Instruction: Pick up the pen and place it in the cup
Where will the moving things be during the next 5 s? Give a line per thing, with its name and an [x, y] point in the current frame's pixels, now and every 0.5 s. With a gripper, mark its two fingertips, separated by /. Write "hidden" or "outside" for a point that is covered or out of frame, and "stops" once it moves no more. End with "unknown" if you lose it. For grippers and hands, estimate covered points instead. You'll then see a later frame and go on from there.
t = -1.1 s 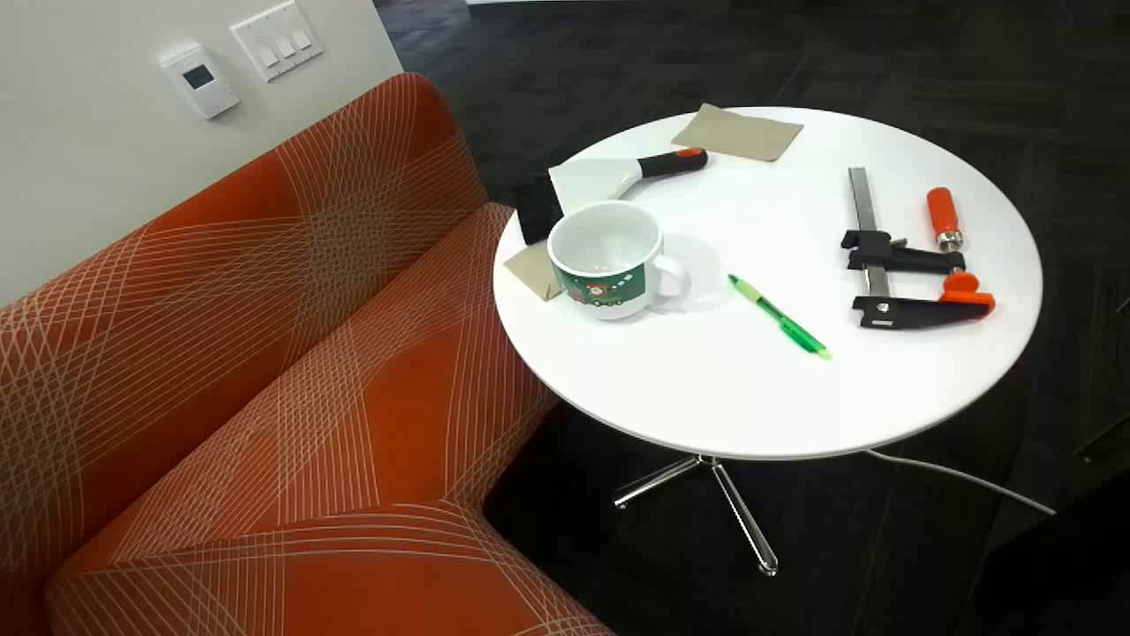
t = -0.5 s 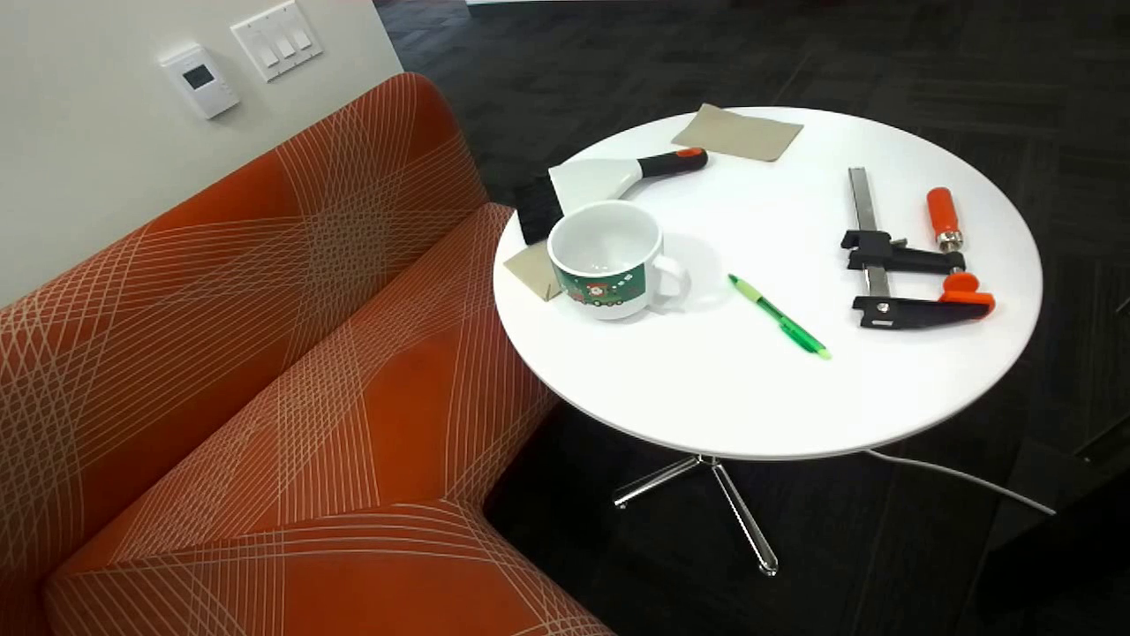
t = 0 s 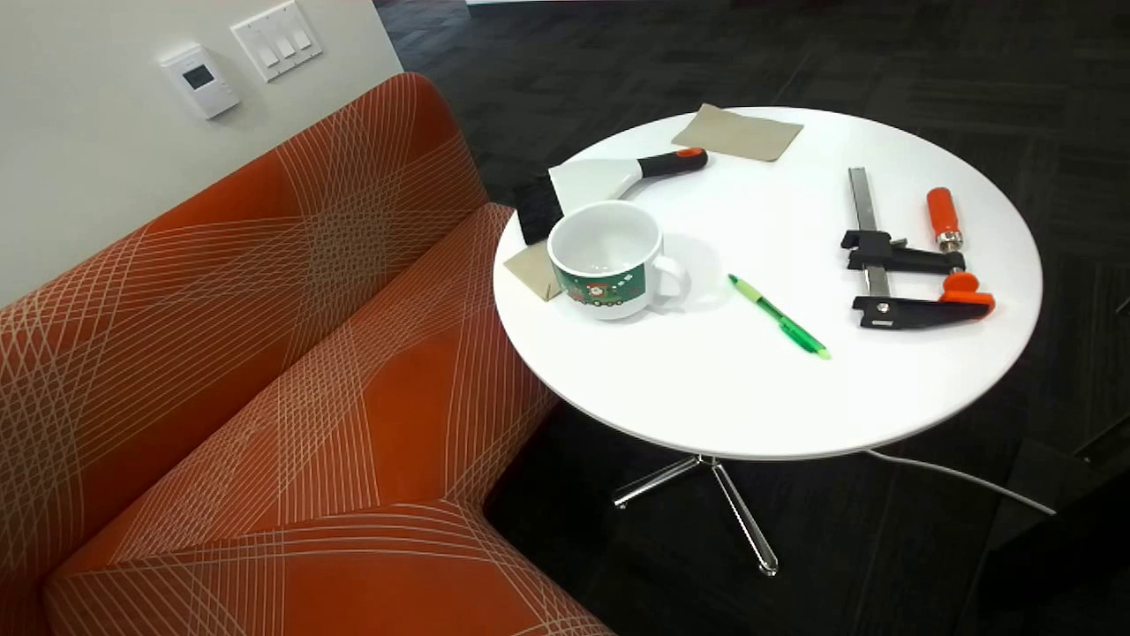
gripper: outside outside outside outside/[985, 27] outside/[952, 48] [893, 119]/[842, 166] [844, 199]/[787, 249] [798, 232]/[741, 280] [788, 248]/[733, 294] [772, 269]/[738, 296] [756, 276]/[749, 282]

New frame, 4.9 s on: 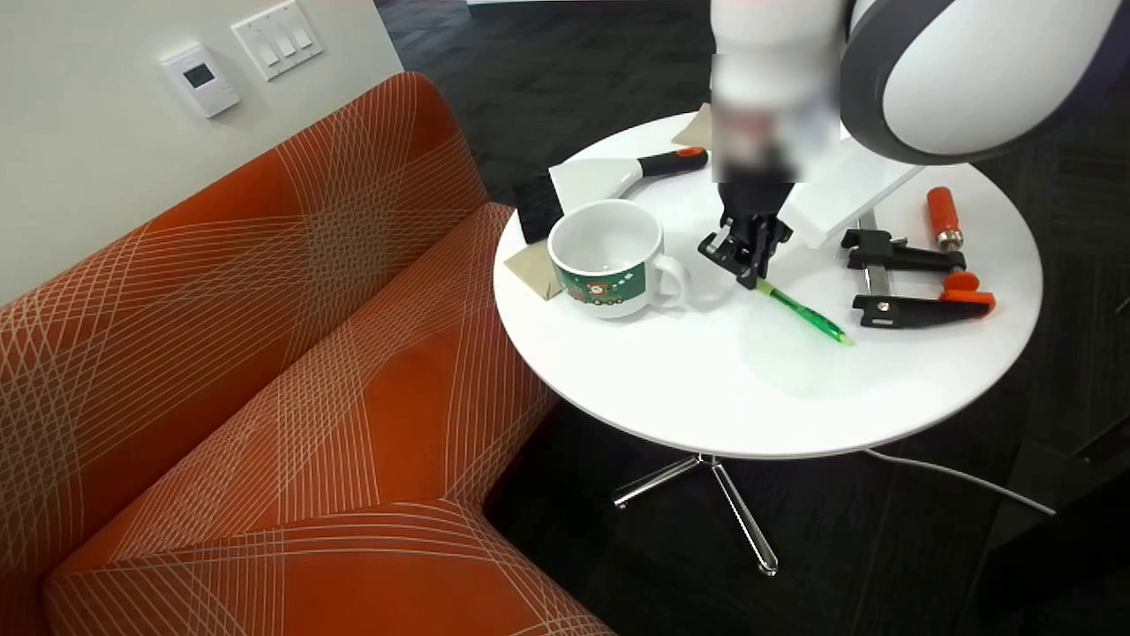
green pen: [796, 307] [800, 263] [771, 173] [725, 117] [716, 115] [661, 122] [594, 130] [568, 155] [570, 192] [575, 217] [583, 234]
gripper: [755, 276]/[748, 282] [754, 232]/[746, 237] [711, 130]/[703, 136] [648, 89]/[643, 97] [634, 92]/[631, 100] [592, 95]/[589, 103] [524, 111]/[522, 119] [498, 126]/[496, 134] [514, 178]/[512, 185] [526, 192]/[524, 199] [534, 174]/[527, 204]

